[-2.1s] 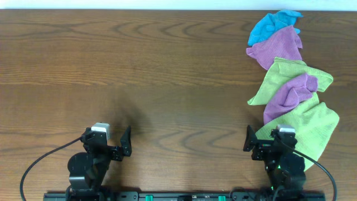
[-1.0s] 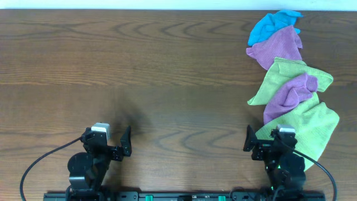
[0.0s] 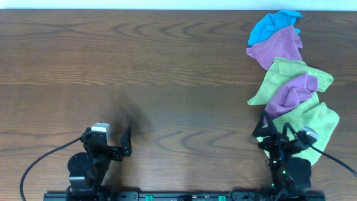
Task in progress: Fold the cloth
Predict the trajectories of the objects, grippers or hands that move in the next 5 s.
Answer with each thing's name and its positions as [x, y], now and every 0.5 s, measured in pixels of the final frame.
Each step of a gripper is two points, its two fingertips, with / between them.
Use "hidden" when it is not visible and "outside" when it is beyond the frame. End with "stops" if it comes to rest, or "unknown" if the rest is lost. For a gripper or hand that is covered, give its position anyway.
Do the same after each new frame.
light green cloth with tag: [298, 136] [298, 136] [298, 136] [298, 136] [298, 136] [281, 117] [258, 103] [231, 94] [204, 84] [176, 91] [176, 109]
robot's right gripper: [266, 111]/[286, 121] [274, 108]/[293, 126] [284, 105]/[305, 125] [290, 116]/[305, 130] [295, 125]/[295, 125] [297, 99]/[297, 99] [215, 80]/[215, 80] [173, 81]/[173, 81] [205, 66]/[205, 66] [164, 72]/[164, 72] [200, 74]/[223, 83]

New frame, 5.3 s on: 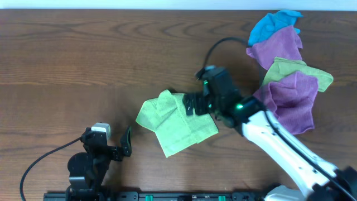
light green cloth with tag: [176, 121] [176, 121] [176, 121] [176, 121] [176, 121] [176, 121] [176, 120] [178, 117] [179, 114] [189, 113] [194, 113]
robot's right gripper: [184, 102]/[209, 96] [190, 126]/[200, 120] [192, 132]/[198, 126] [194, 131]/[195, 130] [191, 135]/[196, 131] [189, 134]/[193, 131] [191, 131]/[191, 131] [198, 124]/[198, 124] [194, 94]/[194, 94] [226, 73]/[240, 72] [207, 84]/[233, 80]

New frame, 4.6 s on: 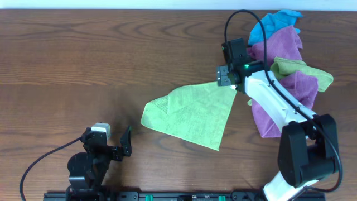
light green cloth with tag: [194, 113] [194, 113] [194, 113] [194, 113] [194, 113] [194, 113] [194, 113] [194, 113] [189, 107] [185, 102] [179, 100]
robot's left gripper: [103, 124]/[129, 128] [103, 124]/[129, 128] [115, 125]/[138, 131] [131, 127]/[143, 129] [137, 118]/[152, 118] [155, 96]/[178, 102] [162, 95]/[177, 99] [170, 97]/[181, 101] [172, 94]/[172, 94] [141, 64]/[146, 64] [118, 84]/[142, 85]
robot's right gripper: [222, 76]/[247, 73] [205, 85]/[233, 79] [207, 134]/[238, 122] [210, 152]/[240, 138] [208, 147]/[239, 133] [224, 141]/[257, 129] [231, 144]/[264, 132] stops

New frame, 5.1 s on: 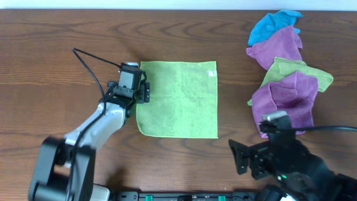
light green cloth with tag: [178, 99] [178, 99] [178, 99] [178, 99] [178, 99] [178, 99] [178, 99] [179, 100] [180, 103] [178, 107] [178, 101]
robot's left gripper: [120, 86]/[144, 87] [135, 111]/[158, 114] [135, 126]/[156, 126] [134, 131]/[155, 129] [137, 133]/[156, 130] [144, 129]/[145, 129] [144, 130]/[145, 129] [144, 130]/[145, 129] [144, 132]/[144, 132] [140, 131]/[141, 131] [143, 106]/[143, 106]
robot's right gripper: [228, 141]/[262, 130] [221, 128]/[252, 123] [213, 132]/[236, 131] [210, 132]/[228, 132] [209, 132]/[224, 134] [207, 133]/[220, 136] [207, 133]/[220, 136] [211, 137]/[213, 138] [217, 135]/[217, 135] [214, 135]/[214, 135] [210, 106]/[210, 106]

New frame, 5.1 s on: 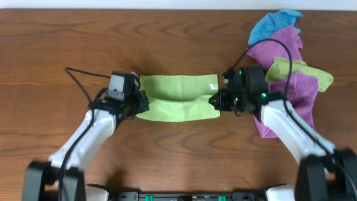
light green cloth with tag: [178, 98] [178, 90] [178, 90] [178, 90] [178, 90] [176, 95] [175, 96] [175, 97] [175, 97] [187, 97] [188, 98]
robot's left gripper: [145, 101]/[145, 101] [145, 73]/[146, 73] [139, 86]/[149, 84] [142, 75]/[143, 75] [149, 85]/[149, 85] [145, 92]/[145, 92] [144, 93]/[145, 93] [144, 93]/[144, 93] [144, 93]/[145, 93] [139, 89]/[140, 89] [114, 97]/[114, 97]
robot's right gripper: [210, 100]/[210, 100] [211, 76]/[211, 76] [208, 86]/[217, 88] [216, 75]/[216, 75] [215, 79]/[215, 79] [211, 93]/[211, 93] [210, 83]/[227, 84] [214, 92]/[225, 98] [200, 94]/[208, 99] [214, 98]/[214, 98] [209, 92]/[209, 92]

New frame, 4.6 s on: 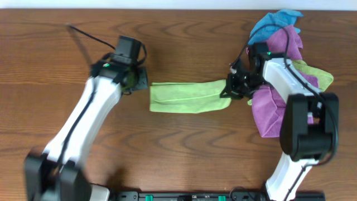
light green cloth with tag: [190, 97] [188, 98] [178, 99] [171, 102] [166, 97] [162, 96] [162, 97] [162, 97] [162, 97] [161, 97] [159, 99]
robot's left gripper: [136, 80]/[136, 80] [108, 104]/[109, 103] [104, 121]/[105, 121] [104, 122]/[104, 122] [104, 120]/[105, 120] [105, 120]/[106, 120] [97, 118]/[109, 116] [121, 111]/[144, 105] [134, 123]/[151, 112] [142, 115]/[156, 105] [147, 110]/[157, 101]
robot's right gripper: [221, 96]/[221, 96] [200, 93]/[200, 93] [186, 98]/[186, 98] [178, 100]/[178, 100] [168, 101]/[168, 101] [148, 108]/[155, 102] [147, 88]/[149, 87] [183, 82]/[183, 82] [188, 84]/[188, 84] [183, 87]/[183, 87] [171, 93]/[171, 93]

